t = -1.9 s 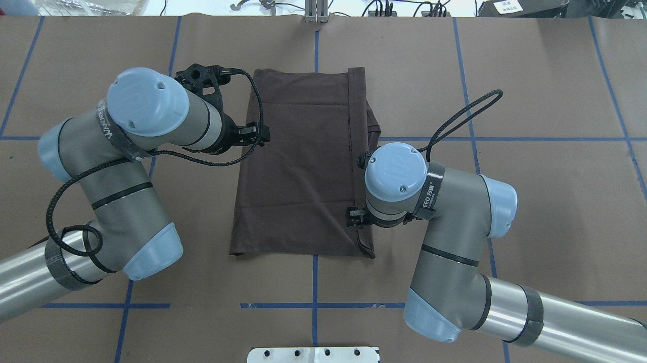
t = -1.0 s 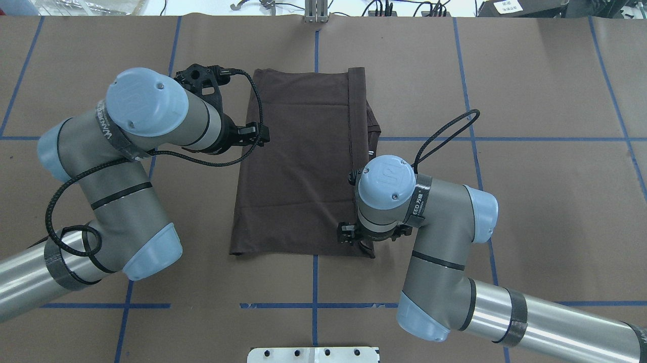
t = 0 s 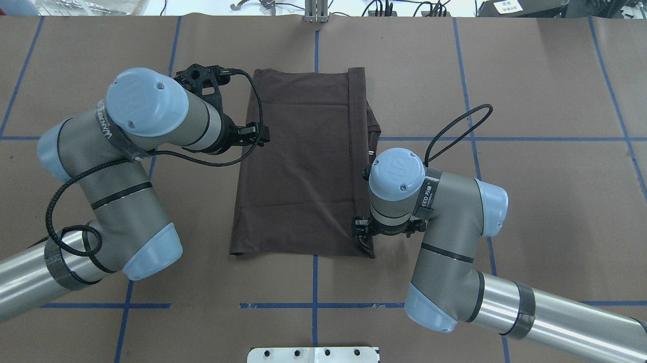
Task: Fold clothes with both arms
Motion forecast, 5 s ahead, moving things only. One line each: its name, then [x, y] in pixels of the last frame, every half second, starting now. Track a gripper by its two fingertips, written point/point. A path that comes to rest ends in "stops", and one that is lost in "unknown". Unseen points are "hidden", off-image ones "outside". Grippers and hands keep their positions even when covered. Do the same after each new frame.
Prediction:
robot's right gripper: [369, 237]/[407, 234] [373, 235]/[411, 232] [357, 240]/[395, 234] [354, 246]/[392, 237] [358, 254]/[394, 244] [360, 251]/[396, 241] [362, 248]/[399, 238] [364, 248]/[400, 238] [362, 248]/[398, 239] [361, 253]/[398, 243] [365, 248]/[402, 239]

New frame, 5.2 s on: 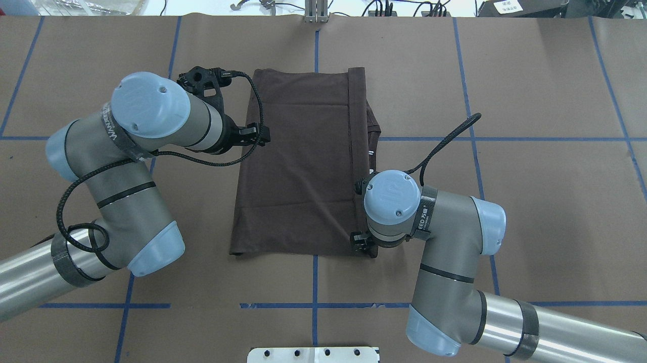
dark brown shirt: [305, 164] [305, 164] [305, 164] [305, 164] [305, 164] [305, 164] [305, 164] [305, 164] [306, 165] [311, 167] [319, 171]
robot's right gripper: [368, 247]/[405, 238] [377, 243]/[414, 235] [364, 234]/[401, 226] [358, 229]/[393, 224] [368, 233]/[395, 230] [364, 243]/[389, 239] [371, 244]/[381, 242] [373, 244]/[379, 243] [375, 244]/[376, 244] [397, 248]/[398, 248] [403, 256]/[403, 256]

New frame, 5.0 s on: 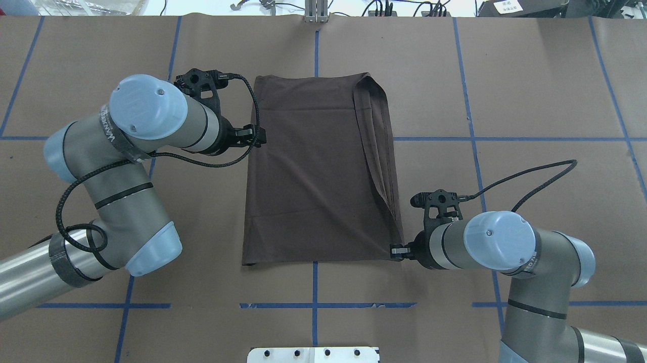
robot's left gripper: [219, 148]/[258, 143] [219, 148]/[258, 143] [219, 147]/[258, 142] [220, 147]/[258, 142] [220, 147]/[259, 142] [221, 147]/[260, 142] [224, 146]/[263, 140] [225, 144]/[264, 139] [222, 168]/[259, 156] [230, 233]/[262, 213] [231, 264]/[263, 242]
robot's right gripper: [402, 256]/[403, 256] [388, 245]/[414, 244] [373, 217]/[412, 212] [372, 219]/[409, 213] [378, 217]/[415, 212] [389, 211]/[426, 206] [418, 196]/[455, 190] [406, 159]/[444, 155] [382, 163]/[422, 162] [365, 177]/[407, 180] [364, 178]/[406, 181]

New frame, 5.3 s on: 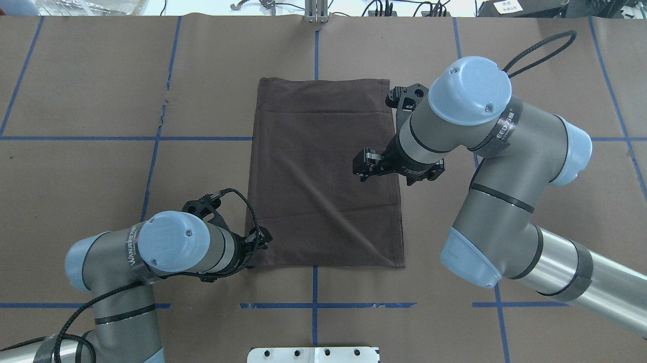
robot's left gripper: [234, 269]/[266, 247] [241, 265]/[270, 245] [243, 264]/[268, 247] [250, 259]/[261, 252] [258, 256]/[258, 255] stops
robot's right gripper: [364, 178]/[406, 181] [364, 178]/[406, 181] [365, 178]/[407, 181] [366, 178]/[408, 181] [366, 178]/[408, 182] [357, 199]/[397, 215] [357, 231]/[390, 255] [367, 234]/[398, 257] [368, 236]/[399, 258] [369, 240]/[400, 263] [367, 251]/[400, 273]

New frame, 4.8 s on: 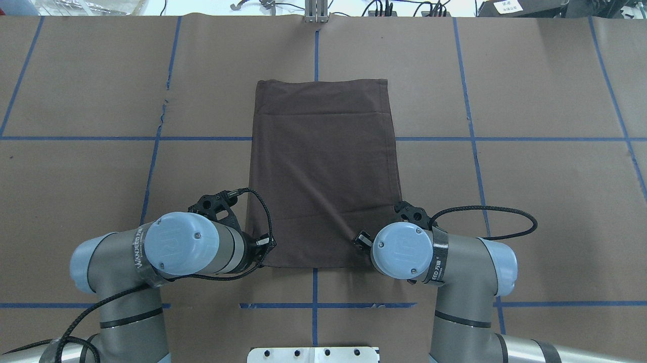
dark brown shirt: [325, 175] [325, 176] [326, 178] [328, 180] [329, 182] [323, 196] [308, 227] [308, 201] [307, 175] [307, 161] [308, 158]
robot's left gripper: [259, 255]/[260, 255] [259, 256]/[260, 255] [259, 256]/[260, 256] [259, 256]/[260, 256] [260, 256]/[261, 255] [263, 271]/[264, 270] [255, 317]/[256, 317] [252, 269]/[253, 269] [242, 144]/[243, 144] [219, 106]/[232, 101] [199, 103]/[232, 91]
robot's right gripper: [368, 246]/[400, 269] [368, 252]/[400, 275] [368, 255]/[395, 274] [371, 259]/[385, 269] [368, 259]/[369, 259] [365, 262]/[365, 262] [367, 281]/[367, 281] [360, 238]/[361, 238] [348, 153]/[348, 153] [345, 97]/[356, 103] [359, 66]/[392, 78]

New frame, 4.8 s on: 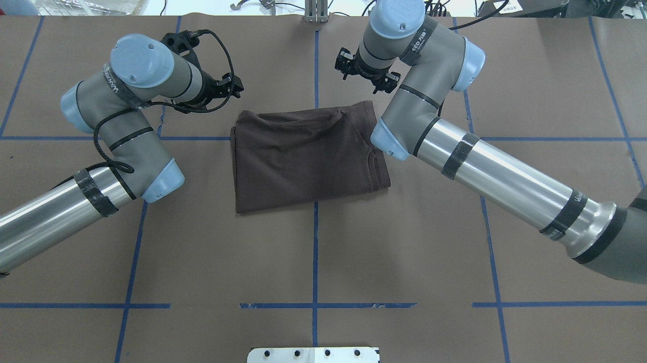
robot's left gripper: [209, 106]/[236, 96] [146, 79]/[182, 72] outside outside outside outside outside outside stops
robot's right gripper: [348, 79]/[373, 91] [408, 49]/[443, 55] [582, 57]/[621, 55] outside outside outside outside outside outside outside outside

